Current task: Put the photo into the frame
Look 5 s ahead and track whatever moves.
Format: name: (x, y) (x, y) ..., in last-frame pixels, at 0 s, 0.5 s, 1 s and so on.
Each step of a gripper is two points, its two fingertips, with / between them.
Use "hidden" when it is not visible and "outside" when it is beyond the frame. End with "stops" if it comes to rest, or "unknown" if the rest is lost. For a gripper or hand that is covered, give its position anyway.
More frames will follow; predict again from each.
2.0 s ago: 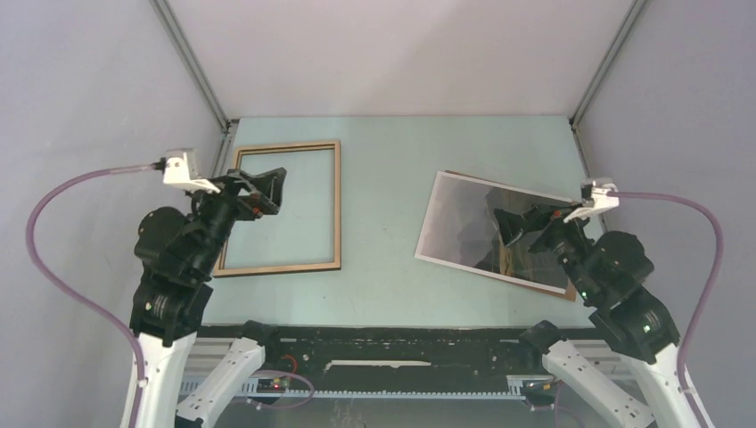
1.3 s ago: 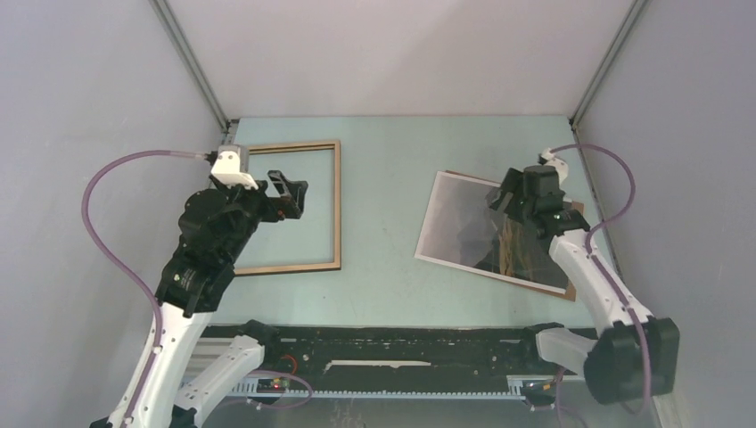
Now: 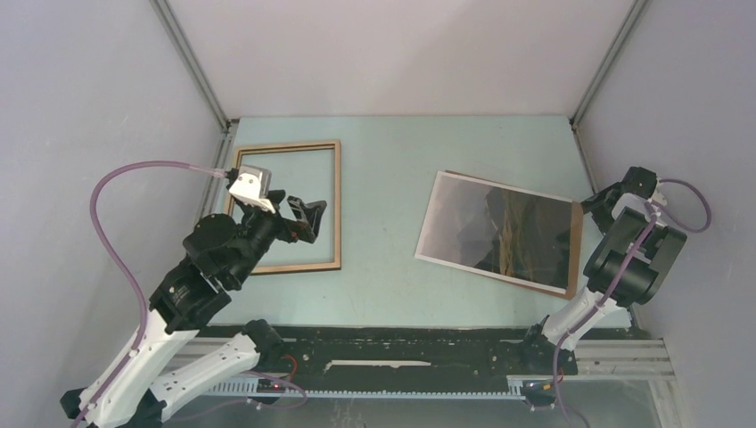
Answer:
landscape photo: (497, 231) (497, 231) (497, 231) (497, 231) (489, 224) (473, 212) (466, 207) stops
brown backing board: (506, 233) (506, 233) (506, 233) (506, 233) (497, 227) (481, 215) (473, 211) stops
clear plastic sheet: (497, 229) (497, 229) (497, 229) (497, 229) (489, 224) (474, 212) (468, 207) (467, 206) stops
robot's left gripper: (288, 190)/(326, 200) (291, 190)/(329, 199) (301, 190)/(338, 199) (306, 192)/(342, 201) (308, 193)/(345, 201) (322, 202)/(357, 206) (396, 222)/(425, 221) (436, 200)/(462, 194) (439, 206)/(462, 194) stops
robot's right gripper: (589, 216)/(607, 241) (575, 212)/(591, 236) (536, 210)/(550, 234) (579, 250)/(590, 280) (574, 251)/(581, 280) (519, 243)/(530, 266) (522, 240)/(530, 262) (530, 236)/(534, 256) (537, 227)/(539, 246) (541, 218)/(542, 235) (533, 212)/(533, 226)

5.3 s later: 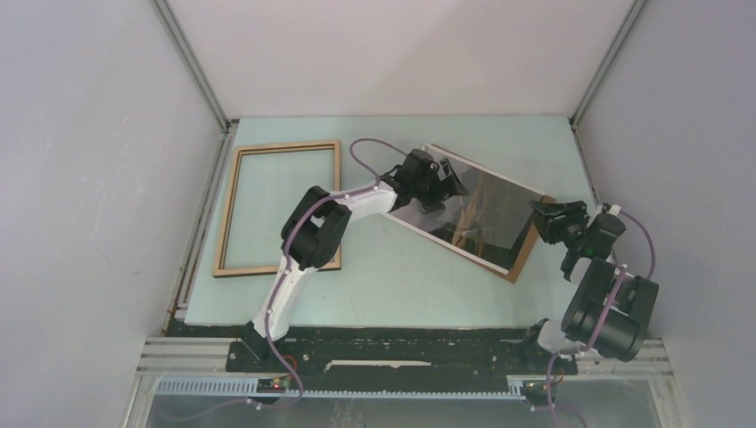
clear plastic sheet: (468, 197) (467, 197) (465, 189) (455, 165) (429, 143) (412, 180) (396, 215) (398, 220) (395, 223) stops
robot's left gripper: (445, 206)/(468, 193) (447, 207)/(469, 194) (441, 213)/(465, 204) (380, 167)/(408, 166) (301, 187)/(336, 185) (313, 145)/(344, 153) (329, 157)/(351, 172) (344, 169)/(358, 185) (343, 173)/(349, 183) (332, 160)/(346, 165) (350, 166)/(358, 167)
robot's right gripper: (531, 202)/(531, 213) (520, 209)/(521, 217) (516, 211)/(516, 211) (512, 163)/(512, 163) (466, 133)/(466, 133) (443, 182)/(443, 182) (435, 207)/(435, 207) (436, 210)/(436, 210) (440, 200)/(440, 200) (433, 193)/(433, 193) (429, 187)/(429, 187)

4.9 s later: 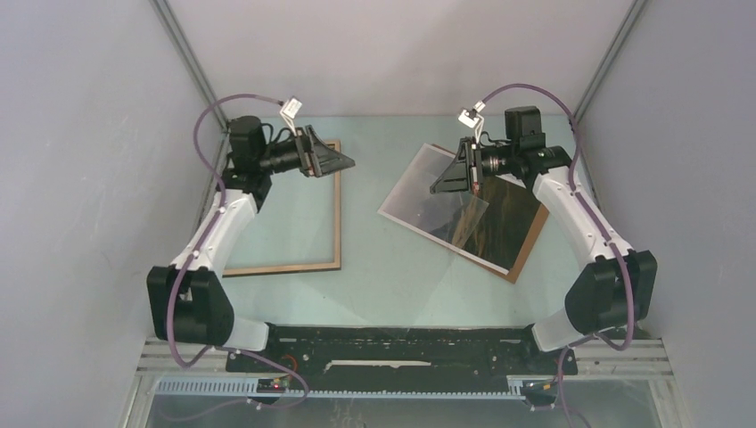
clear plastic sheet: (392, 222) (391, 221) (385, 223) (378, 223) (371, 215) (357, 204) (350, 195) (347, 187) (343, 177) (335, 181) (328, 180)
robot's left gripper: (343, 160)/(354, 162) (354, 165)/(357, 166) (354, 170)/(354, 170) (344, 165)/(344, 165) (330, 152)/(330, 152) (318, 145)/(318, 145) (313, 139)/(313, 139) (309, 137)/(309, 137) (298, 135)/(298, 135) (288, 135)/(288, 135) (278, 132)/(278, 132)
robot's right gripper: (430, 189)/(430, 189) (432, 172)/(432, 172) (426, 162)/(427, 163) (471, 179)/(479, 196) (433, 226)/(442, 236) (404, 227)/(411, 232) (392, 231)/(395, 238) (380, 226)/(382, 232) (388, 224)/(387, 228) (382, 220)/(381, 225) (380, 217)/(380, 217)

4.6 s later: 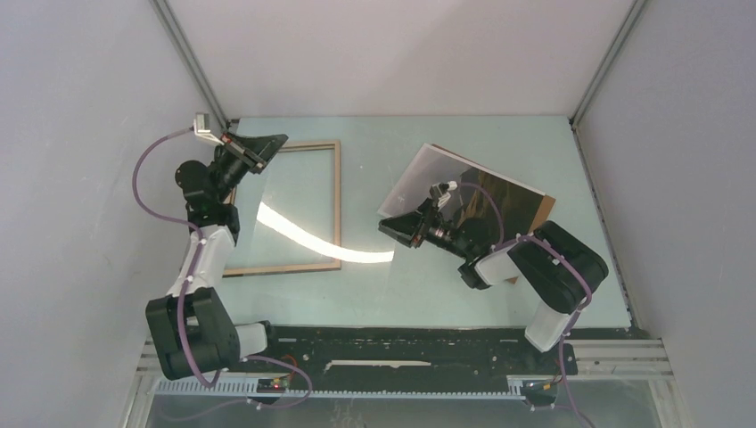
wooden picture frame: (282, 207) (282, 207) (282, 207) (282, 207) (282, 207) (282, 207) (306, 208) (325, 210) stops
clear plastic sheet: (332, 183) (327, 179) (310, 188) (292, 198) (295, 200) (300, 199) (313, 201) (326, 204) stops
robot's left gripper: (284, 135)/(284, 135) (277, 132)/(277, 132) (251, 167)/(266, 145) (206, 190)/(228, 163) (215, 211)/(236, 188) (220, 212)/(239, 190) (241, 206)/(258, 184) (268, 223)/(285, 200) (258, 216)/(275, 192) (258, 211)/(273, 186) (260, 210)/(275, 184)
robot's right gripper: (380, 221)/(379, 225) (378, 212)/(378, 212) (367, 188)/(367, 188) (349, 179)/(349, 179) (350, 187)/(350, 187) (368, 173)/(368, 173) (372, 172)/(372, 172) (375, 173)/(375, 173) (356, 171)/(356, 171) (357, 177)/(357, 177) (363, 191)/(363, 191)

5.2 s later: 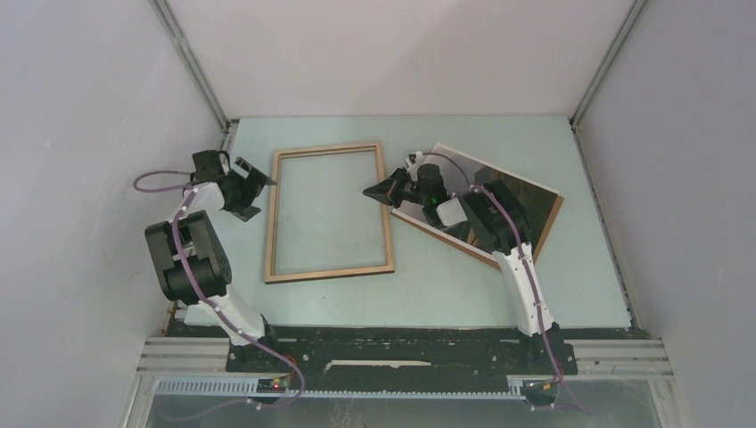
robot's right gripper: (364, 191)/(364, 191) (365, 191)/(365, 191) (366, 193)/(366, 193) (366, 196)/(367, 197) (359, 199)/(361, 201) (357, 196)/(357, 196) (356, 197)/(356, 197) (355, 192)/(355, 192) (353, 194)/(353, 194) (352, 199)/(352, 199) (351, 203)/(352, 205)

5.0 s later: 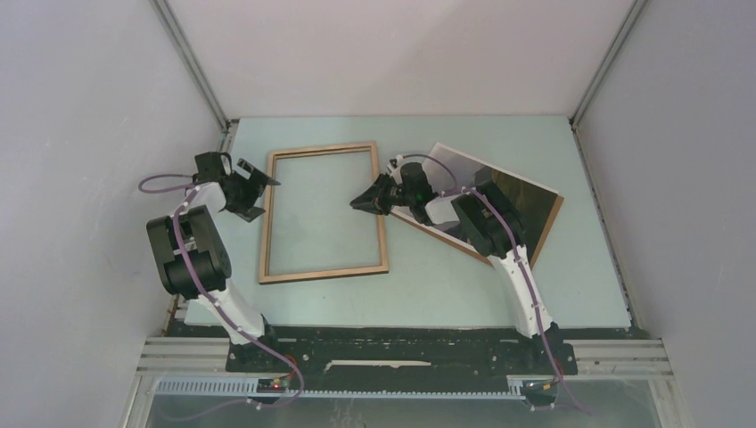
robot's left gripper: (265, 210)/(278, 184) (258, 194)/(274, 169) (276, 191)/(293, 167) (273, 180)/(290, 157) (282, 178)/(302, 158) (296, 185)/(323, 172) (302, 185)/(333, 178) (360, 202)/(389, 197) (431, 200)/(459, 200) (427, 206)/(452, 198) (430, 206)/(454, 198)
robot's right gripper: (351, 204)/(353, 205) (344, 199)/(354, 206) (350, 203)/(366, 208) (369, 187)/(393, 189) (411, 228)/(432, 233) (376, 251)/(394, 256) (362, 249)/(379, 253) (502, 211)/(517, 227) (528, 237)/(539, 256) (522, 247)/(531, 265) (516, 245)/(524, 261)

